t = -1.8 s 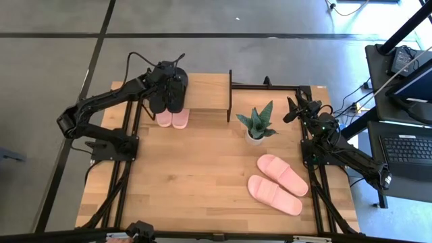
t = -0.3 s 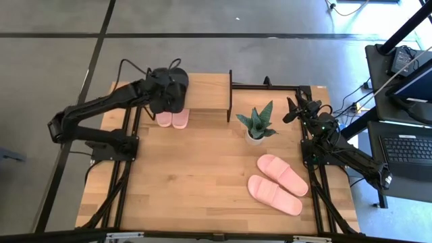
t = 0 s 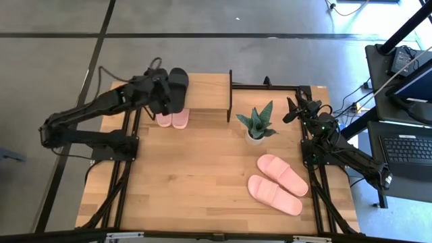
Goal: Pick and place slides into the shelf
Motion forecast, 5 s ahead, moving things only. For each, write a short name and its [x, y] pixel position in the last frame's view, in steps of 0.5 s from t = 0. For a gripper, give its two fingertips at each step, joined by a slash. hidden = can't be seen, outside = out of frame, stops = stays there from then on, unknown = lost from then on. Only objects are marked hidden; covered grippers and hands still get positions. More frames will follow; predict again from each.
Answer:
robot's left gripper: [174, 83]/[177, 90] [171, 88]/[175, 93] [173, 87]/[177, 93] [167, 93]/[170, 99] [161, 96]/[164, 101] [162, 101]/[165, 106] stops
robot's right gripper: [288, 98]/[295, 95] [287, 98]/[293, 96] [289, 98]/[294, 93] [284, 92]/[289, 85] [246, 119]/[247, 108] [253, 165]/[251, 155] [266, 187]/[265, 177] [272, 194]/[270, 184] [279, 200]/[276, 192] [275, 195]/[272, 187] [267, 190]/[266, 187]

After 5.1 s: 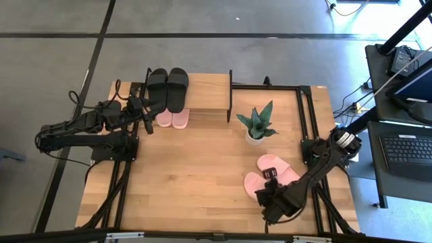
pink slide sandal: [269, 194] [260, 196] [237, 174] [215, 148] [206, 139] [206, 138] [204, 136] [203, 134] stops
robot's left gripper: [162, 101]/[165, 107] [162, 101]/[165, 107] [162, 101]/[165, 107] [162, 103]/[165, 110] [161, 104]/[164, 110] [161, 104]/[164, 110] [161, 104]/[164, 110] [161, 104]/[164, 110] [161, 104]/[164, 110] [162, 105]/[165, 112] [169, 117]/[170, 124]
robot's right gripper: [265, 189]/[265, 188] [260, 188]/[260, 187] [237, 165]/[237, 165] [212, 126]/[212, 126] [204, 129]/[204, 129] [208, 126]/[208, 126] [209, 127]/[209, 127] [207, 125]/[208, 124] [203, 129]/[206, 125] [198, 130]/[204, 123] [207, 136]/[212, 127]

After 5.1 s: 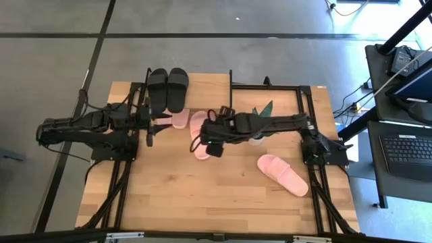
pink slide sandal: [200, 135] [200, 135] [200, 135] [200, 135] [200, 135] [200, 135] [199, 134] [199, 126] [200, 116] [200, 111] [199, 108]
robot's left gripper: [172, 117]/[172, 124] [183, 121]/[184, 128] [198, 136]/[199, 143] [204, 156]/[204, 163] [203, 154]/[203, 160] [203, 156]/[203, 160] [203, 157]/[203, 158] [200, 148]/[200, 148] [198, 138]/[198, 138] [196, 128]/[196, 128] [195, 127]/[195, 129]
robot's right gripper: [211, 134]/[215, 124] [235, 128]/[239, 118] [261, 120]/[267, 113] stops

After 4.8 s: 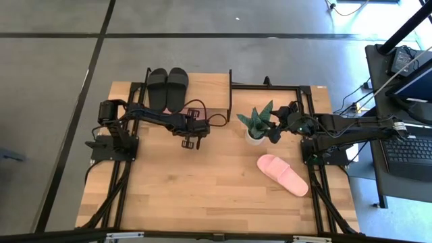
robot's left gripper: [195, 128]/[195, 128] [196, 127]/[196, 130] [197, 127]/[196, 134] [203, 136]/[203, 143] [197, 130]/[196, 138] [177, 132]/[175, 139] [173, 135]/[171, 143] [174, 134]/[173, 141] [174, 129]/[174, 137] stops
robot's right gripper: [263, 120]/[268, 113] [263, 120]/[268, 113] [263, 120]/[268, 113] [263, 121]/[268, 113] [261, 123]/[265, 115] [261, 112]/[265, 102] [264, 144]/[262, 132] [285, 173]/[284, 162] [283, 178]/[282, 168] [283, 175]/[282, 166] [283, 174]/[280, 165]

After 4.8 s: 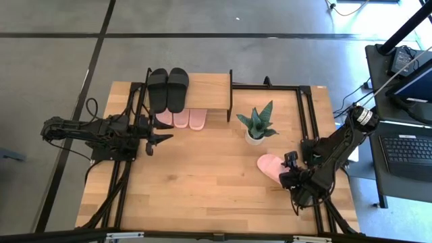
pink slide sandal: [283, 175] [280, 178] [277, 182] [265, 171] [247, 150] [229, 137] [219, 147] [216, 147] [215, 145] stops
robot's right gripper: [283, 175]/[281, 166] [280, 170]/[278, 163] [278, 170]/[278, 170] [265, 168]/[265, 168] [245, 128]/[245, 128] [230, 125]/[230, 125] [219, 136]/[219, 136] [218, 138]/[218, 138] [216, 136]/[216, 136] stops

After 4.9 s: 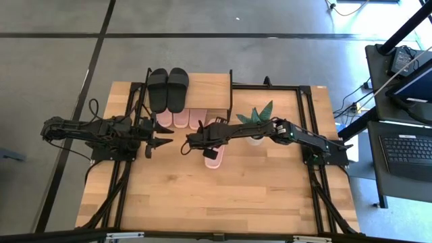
robot's left gripper: [174, 133]/[173, 140] [174, 133]/[173, 140] [174, 133]/[173, 140] [174, 133]/[173, 140] [174, 133]/[173, 140] [174, 133]/[173, 140] [176, 127]/[176, 134] [204, 127]/[205, 135] [220, 134]/[220, 141] [218, 158]/[216, 165] [214, 164]/[211, 171]
robot's right gripper: [215, 139]/[216, 135] [213, 142]/[216, 135] [212, 148]/[216, 138] [225, 135]/[229, 125] [261, 113]/[267, 103] [271, 130]/[274, 121] [283, 126]/[284, 118] [286, 120]/[289, 112] stops

